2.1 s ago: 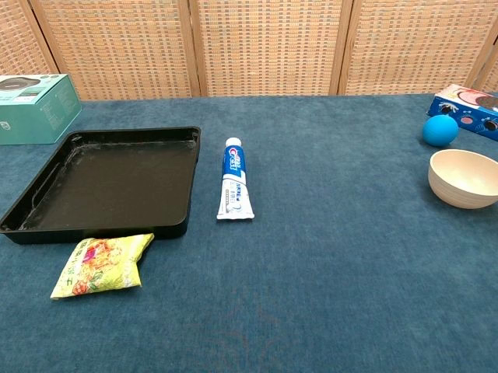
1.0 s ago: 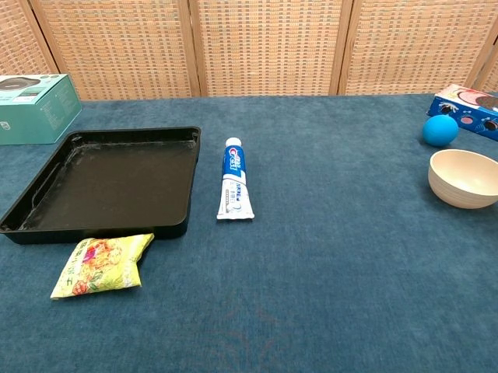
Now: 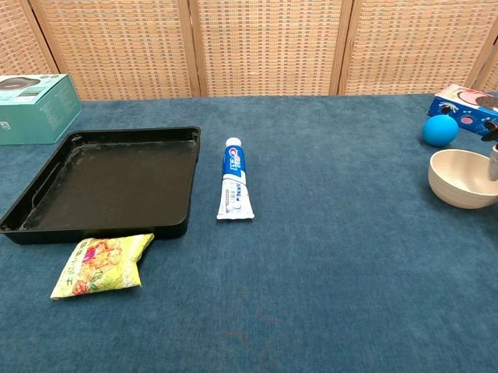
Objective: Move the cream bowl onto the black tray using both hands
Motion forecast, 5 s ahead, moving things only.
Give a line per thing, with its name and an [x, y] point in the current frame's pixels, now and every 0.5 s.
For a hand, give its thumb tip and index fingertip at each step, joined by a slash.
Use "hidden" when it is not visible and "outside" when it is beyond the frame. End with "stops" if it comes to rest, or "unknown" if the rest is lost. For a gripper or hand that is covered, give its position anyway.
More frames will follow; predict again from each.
cream bowl: [467, 179] [466, 178] [468, 175] [470, 164] [412, 128] [345, 127] [320, 146] [295, 157] [288, 163] stops
right robot hand: [496, 208]/[493, 179] [489, 212]/[488, 188] [477, 200]/[484, 189] [455, 185]/[467, 171] [397, 155]/[409, 141] [331, 154]/[342, 140] [304, 171]/[314, 157] [286, 183]/[285, 157] [311, 181]/[280, 115] [436, 175]/[412, 97] outside

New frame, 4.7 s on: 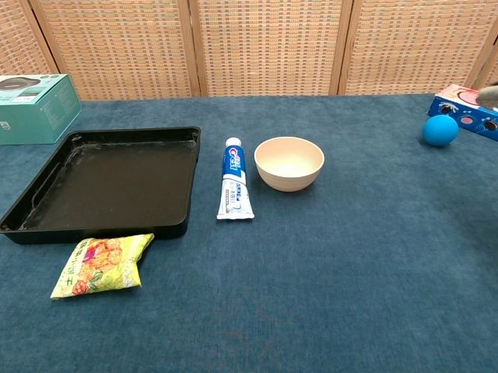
cream bowl: [289, 164] [289, 164] [289, 164] [289, 164] [289, 164] [289, 164] [292, 157] [267, 123] [192, 113] [130, 143] [117, 163]
left robot hand: outside outside [95, 112]/[115, 70] [185, 141]/[202, 110] [235, 170]/[250, 147] [254, 184]/[267, 163] [267, 176]/[273, 166] [244, 143]/[248, 135] [169, 136]/[173, 126] [109, 166]/[112, 156] [92, 181]/[110, 155]

